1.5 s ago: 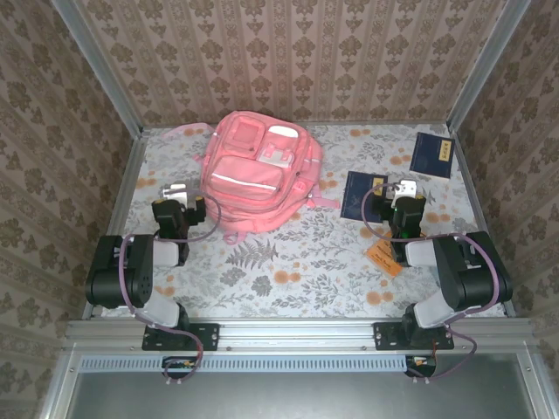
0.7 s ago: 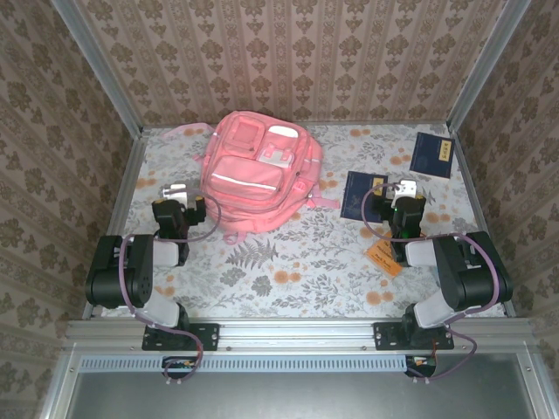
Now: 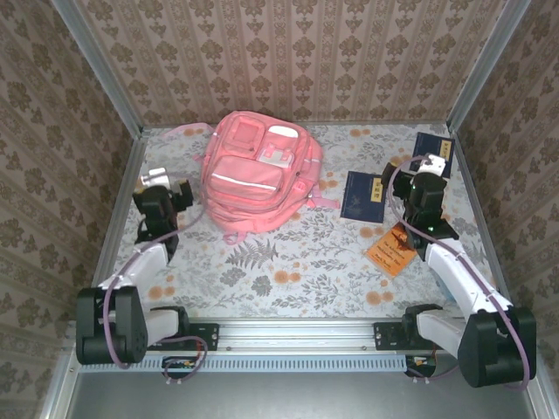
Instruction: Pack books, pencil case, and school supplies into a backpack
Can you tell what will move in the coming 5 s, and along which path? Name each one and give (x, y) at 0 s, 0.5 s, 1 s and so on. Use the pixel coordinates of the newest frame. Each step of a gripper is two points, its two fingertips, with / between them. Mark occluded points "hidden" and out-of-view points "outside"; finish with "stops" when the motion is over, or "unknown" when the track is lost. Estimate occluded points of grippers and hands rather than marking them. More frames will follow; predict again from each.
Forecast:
pink backpack: (260, 172) (261, 174) (261, 176) (261, 189) (260, 204) (260, 204) (260, 204) (256, 200) (252, 197) stops
robot's left gripper: (146, 189)/(179, 181) (196, 167)/(223, 160) (238, 185)/(259, 180) (249, 223)/(270, 220) (271, 216)/(295, 228) (280, 224)/(294, 235) (277, 223)/(290, 233) (276, 214)/(278, 216) (259, 196)/(260, 197) (258, 197)/(258, 197) (250, 191)/(250, 191)
robot's right gripper: (397, 164)/(430, 175) (372, 180)/(396, 195) (326, 189)/(351, 200) (321, 202)/(348, 212) (335, 191)/(363, 202) (345, 200)/(372, 213) (344, 200)/(369, 213) (333, 203)/(359, 208) (310, 208)/(319, 206) (303, 213)/(311, 209) (298, 212)/(304, 207)

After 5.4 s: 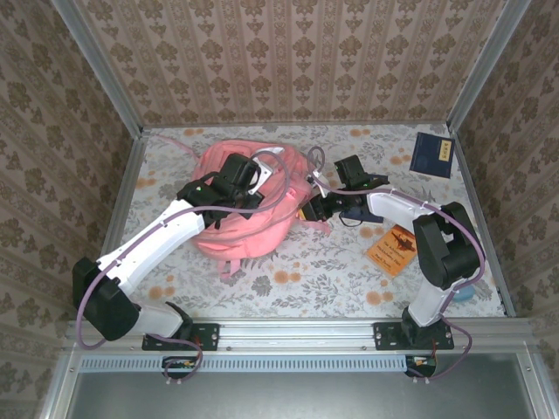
pink backpack: (249, 197) (248, 198) (248, 198) (256, 196) (267, 192) (271, 189) (271, 189) (270, 189) (268, 186) stops
robot's left gripper: (250, 190)/(250, 190) (251, 191)/(251, 191) (252, 191)/(253, 191) (266, 191)/(266, 191) (261, 178)/(277, 182) (265, 192)/(277, 200) (278, 196)/(285, 203) (285, 192)/(285, 192) (284, 190)/(284, 190) (280, 187)/(280, 187) (280, 187)/(280, 187)
robot's right gripper: (299, 213)/(302, 210) (296, 215)/(299, 213) (297, 212)/(298, 212) (288, 232)/(288, 232) (306, 215)/(306, 215) (312, 213)/(313, 213) (313, 214)/(313, 214) (305, 221)/(305, 221) (318, 212)/(331, 209) (310, 216)/(318, 213) (309, 217)/(315, 214)

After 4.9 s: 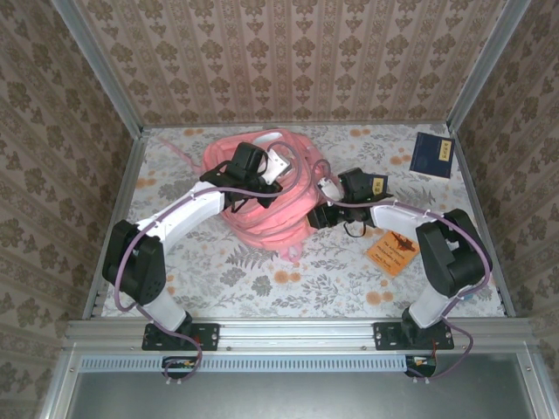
pink backpack: (265, 187) (265, 187) (264, 186) (264, 185) (264, 184) (257, 183) (245, 176) (245, 176) (245, 176) (249, 177) (255, 178)
robot's left gripper: (280, 187)/(280, 187) (279, 186)/(279, 186) (280, 186)/(280, 186) (281, 185)/(281, 185) (281, 184)/(281, 184) (262, 181)/(274, 185) (250, 219)/(264, 218) (263, 220)/(272, 218) (262, 221)/(270, 220) (267, 220)/(267, 220) (245, 228)/(245, 228)
robot's right gripper: (309, 218)/(317, 213) (310, 219)/(310, 219) (291, 230)/(291, 230) (310, 207)/(326, 208) (309, 201)/(319, 208) (301, 201)/(301, 201) (276, 191)/(276, 191) (275, 191)/(275, 191) (275, 191)/(275, 191) (275, 192)/(276, 192) (308, 186)/(309, 186)

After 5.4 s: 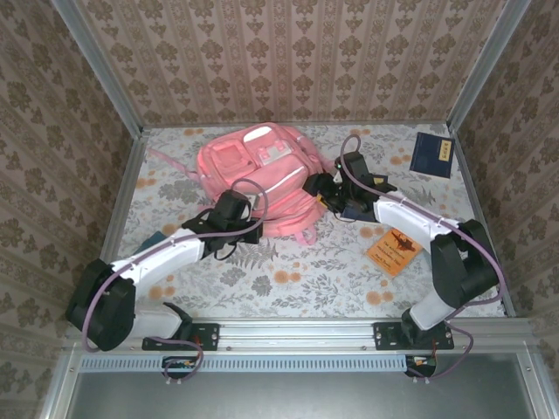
navy book with yellow label: (364, 197) (364, 197) (364, 197) (364, 197) (364, 197) (364, 197) (364, 197) (360, 205) (353, 217) (345, 230) (341, 236)
robot's left gripper: (261, 226)/(261, 226) (276, 226)/(276, 226) (276, 227)/(276, 227) (253, 225)/(253, 225) (231, 219)/(231, 219) (190, 212)/(215, 203) (195, 194)/(224, 185) (207, 192)/(235, 183) (222, 196)/(250, 188) (273, 205)/(298, 202) (311, 226)/(328, 225)
robot's right gripper: (305, 187)/(318, 197) (298, 208)/(309, 218) (304, 211)/(310, 218) (310, 211)/(310, 212) (297, 212)/(297, 212) (279, 205)/(298, 214) (340, 182)/(363, 192) (338, 194)/(360, 201) (318, 232)/(339, 237) (351, 220)/(368, 227) (355, 232)/(367, 236)

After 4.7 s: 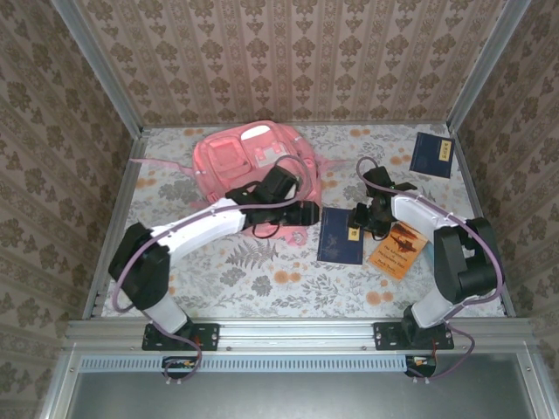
navy book with yellow label: (341, 236) (341, 237) (341, 237) (338, 235) (336, 234) (334, 214) (314, 191) (289, 177) (279, 165) (267, 146) (267, 144)
robot's left gripper: (293, 215)/(316, 214) (315, 232)/(329, 232) (320, 237)/(331, 236) (319, 237)/(328, 236) (318, 237)/(325, 236) (308, 200)/(329, 198) (273, 189)/(293, 182) (273, 174)/(282, 168) (271, 161)/(272, 160) (258, 143)/(258, 141) (260, 143)/(261, 142)
robot's right gripper: (354, 225)/(369, 230) (355, 236)/(366, 239) (355, 236)/(364, 239) (355, 236)/(361, 238) (355, 231)/(355, 231) (356, 209)/(357, 209) (334, 186)/(334, 186) (311, 172)/(311, 172) (309, 166)/(320, 178) (290, 163)/(294, 181) (287, 150)/(286, 168)

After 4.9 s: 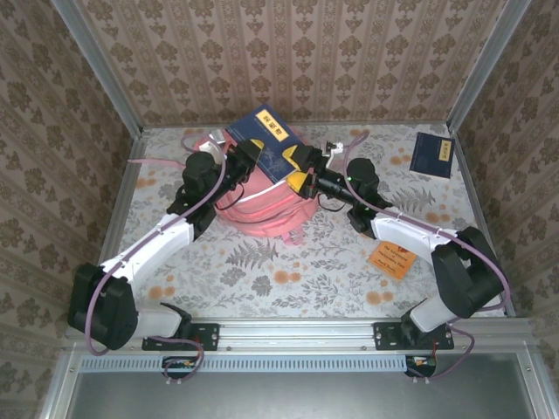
pink backpack: (259, 179) (259, 179) (259, 179) (259, 179) (259, 179) (259, 179) (260, 180) (262, 182) (268, 184) (274, 184) (274, 185)
navy book with yellow label: (267, 144) (268, 145) (298, 162) (346, 168) (359, 174) (358, 175) (358, 175) (356, 178) (336, 192) (310, 207) hidden
robot's left gripper: (261, 143)/(261, 142) (260, 144)/(260, 143) (244, 186)/(263, 169) (251, 196)/(280, 201) (268, 191)/(286, 203) (270, 193)/(284, 204) (276, 195)/(279, 198) (268, 166)/(268, 166) (271, 157)/(272, 157) (283, 150)/(283, 150) (283, 149)/(283, 149)
robot's right gripper: (286, 152)/(286, 170) (290, 154)/(289, 158) (315, 167)/(316, 169) (357, 173)/(359, 175) (372, 178)/(374, 180) (372, 180)/(374, 182) (372, 180)/(374, 182) (371, 181)/(373, 182) (359, 199)/(361, 200) (326, 202)/(328, 203) (304, 181)/(305, 183)

